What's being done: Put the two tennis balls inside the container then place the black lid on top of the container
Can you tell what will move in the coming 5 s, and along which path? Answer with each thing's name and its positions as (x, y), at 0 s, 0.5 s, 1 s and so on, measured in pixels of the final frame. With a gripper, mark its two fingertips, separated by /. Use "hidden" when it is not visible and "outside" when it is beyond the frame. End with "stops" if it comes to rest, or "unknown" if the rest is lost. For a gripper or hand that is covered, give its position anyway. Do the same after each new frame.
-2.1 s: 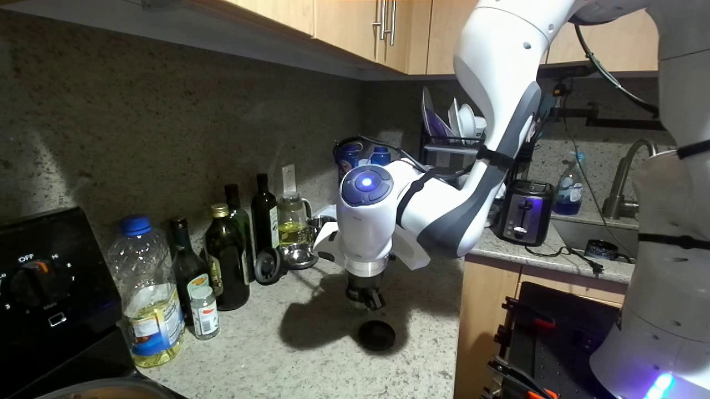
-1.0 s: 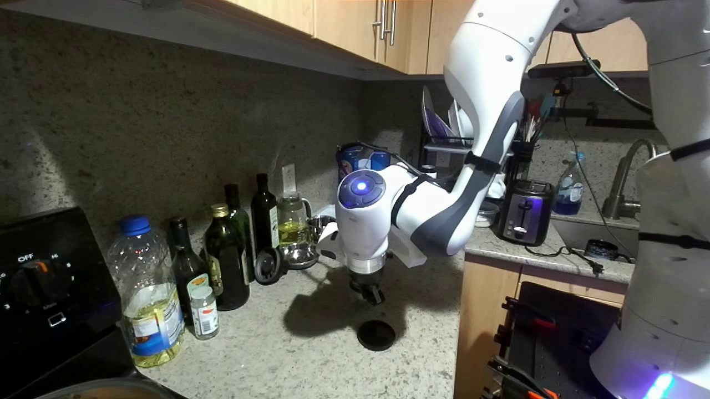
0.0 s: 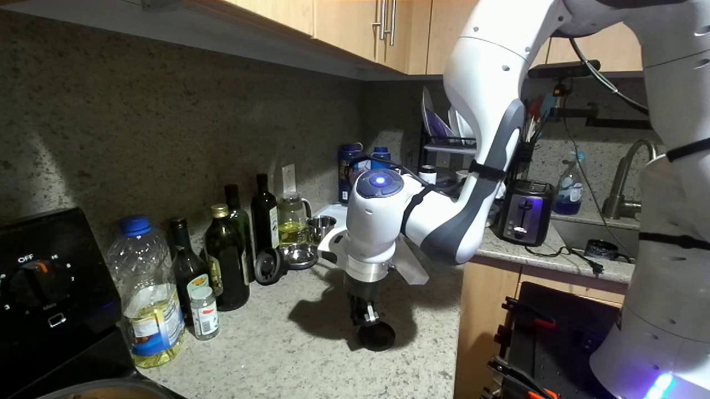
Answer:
gripper: (354, 318)/(356, 323) (355, 316)/(364, 341) (358, 314)/(371, 349) (371, 315)/(380, 348) (376, 320)/(386, 353) (375, 320)/(385, 353) (375, 321)/(384, 354) (374, 325)/(382, 355) (372, 332)/(376, 349) (368, 335)/(370, 342) (364, 333)/(365, 334)

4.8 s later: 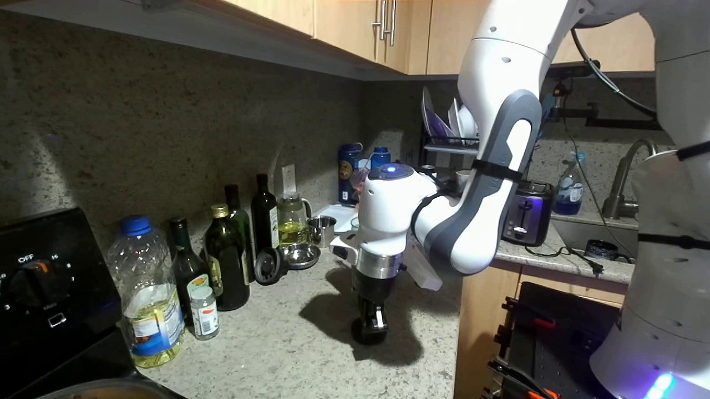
black round lid: (369, 330) (369, 330) (369, 330) (365, 335) (361, 341) (357, 339) (356, 311) (354, 283) (353, 249) (349, 215) (351, 200)
gripper: (365, 334)/(365, 335) (367, 334)/(368, 337) (373, 335)/(379, 352) (375, 345)/(375, 346) (371, 349)/(371, 350) (362, 363)/(362, 363) (368, 343)/(368, 343) (365, 303)/(365, 303) (359, 264)/(359, 265) (352, 227)/(352, 227) (352, 207)/(352, 207)

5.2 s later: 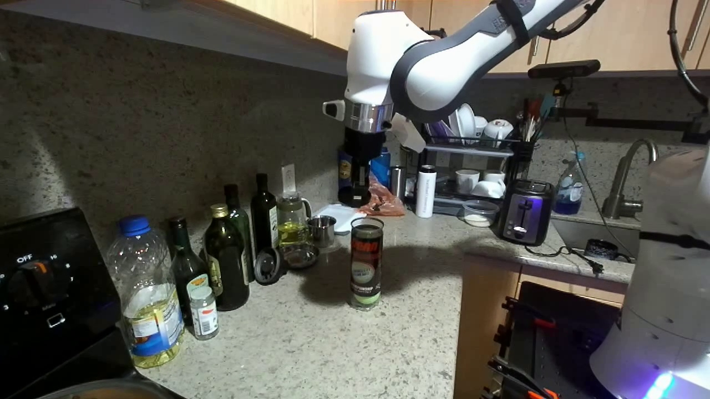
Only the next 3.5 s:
black round lid: (354, 196) (357, 201) (366, 215) (368, 221) stops
gripper: (354, 206)/(354, 206) (356, 210)/(356, 211) (366, 224)/(366, 225) (368, 229)/(368, 230) (368, 229)/(368, 232) (365, 220)/(366, 236) (355, 199)/(360, 223) (354, 189)/(361, 216)

